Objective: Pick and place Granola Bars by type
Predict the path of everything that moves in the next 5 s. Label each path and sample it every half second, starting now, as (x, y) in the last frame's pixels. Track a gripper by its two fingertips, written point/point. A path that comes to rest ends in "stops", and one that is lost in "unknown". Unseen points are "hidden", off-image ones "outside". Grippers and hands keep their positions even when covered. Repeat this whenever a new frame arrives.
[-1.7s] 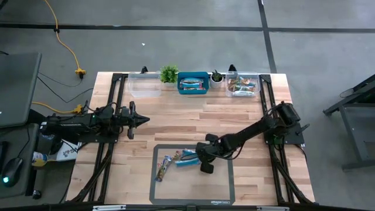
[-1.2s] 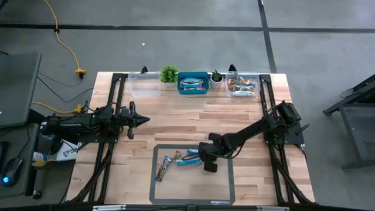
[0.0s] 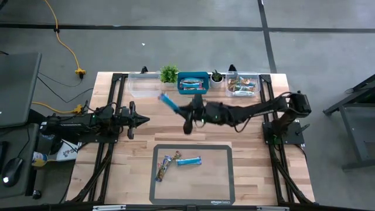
blue granola bar: (169, 103) (157, 72) (146, 61) (143, 66) (146, 74) (145, 78) (145, 81) (150, 82) (154, 82) hidden hidden
right gripper: (176, 108)/(175, 111) (163, 78)/(161, 81) (153, 67)/(151, 70) (150, 71)/(147, 74) (152, 78)/(150, 80) (151, 82)/(148, 85) (150, 86)/(147, 88) (152, 85)/(149, 87) (154, 85)/(151, 87) (150, 81)/(148, 83) (141, 82)/(141, 85)

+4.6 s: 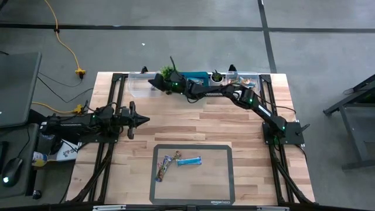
right gripper: (149, 80)/(148, 81) (139, 83)/(139, 86) (135, 101)/(139, 107) (152, 144)/(157, 149) (162, 159)/(171, 166) (164, 158)/(172, 165) (165, 158)/(172, 164) (165, 158)/(172, 164) (163, 158)/(171, 163) stops

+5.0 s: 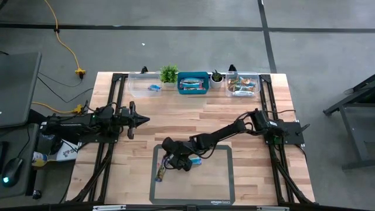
purple and brown granola bar: (163, 169) (162, 169) (162, 168) (154, 160) (140, 156) (127, 145) (121, 108) (130, 79) (140, 73) (140, 77) (142, 78)
right gripper: (163, 158)/(169, 162) (163, 158)/(168, 161) (163, 156)/(166, 159) (159, 150)/(161, 153) (148, 146)/(150, 148) (138, 136)/(139, 138) (130, 103)/(131, 106) (139, 78)/(139, 81) (149, 76)/(147, 78) (148, 81)/(146, 84) (149, 84)/(146, 86)

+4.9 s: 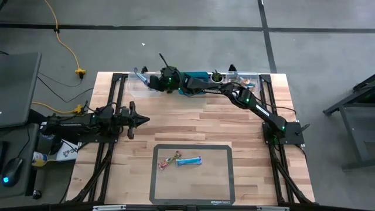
purple and brown granola bar: (142, 78) (145, 80) (150, 83) (153, 84) (153, 85) (146, 87) (141, 88) stops
right gripper: (149, 83)/(146, 86) (149, 86)/(147, 88) (152, 87)/(150, 89) (154, 86)/(152, 89) (155, 86)/(153, 89) (151, 85)/(153, 91) (144, 91)/(146, 95) (140, 89)/(141, 91) (153, 88)/(152, 94) (177, 120)/(177, 131) (177, 150)/(179, 161)

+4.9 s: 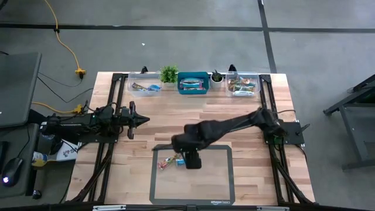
blue granola bar: (189, 161) hidden hidden hidden hidden hidden hidden (164, 172) (142, 153) (143, 119) (144, 85)
right gripper: (177, 149)/(179, 161) (178, 152)/(179, 163) (178, 155)/(180, 166) (179, 157)/(180, 167) (179, 158)/(180, 165) (180, 159)/(180, 164) (176, 167)/(177, 172) (161, 170)/(160, 174) (143, 152)/(140, 156) (143, 119)/(141, 122) (143, 85)/(141, 88)

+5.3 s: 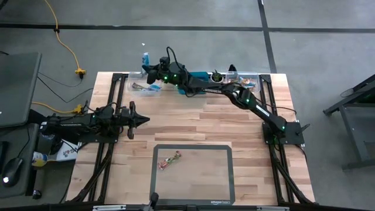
blue granola bar: (145, 64) (147, 73) (145, 77) (140, 83) (137, 85) (143, 81) (146, 74) (150, 69) (149, 74) (149, 83) (150, 79)
right gripper: (144, 65)/(142, 67) (146, 74)/(144, 76) (144, 78)/(142, 80) (139, 84)/(137, 86) (135, 85)/(134, 87) (141, 81)/(139, 83) (144, 75)/(143, 78) (149, 71)/(148, 73) (149, 76)/(148, 78) (148, 85)/(148, 87) (149, 81)/(149, 83)

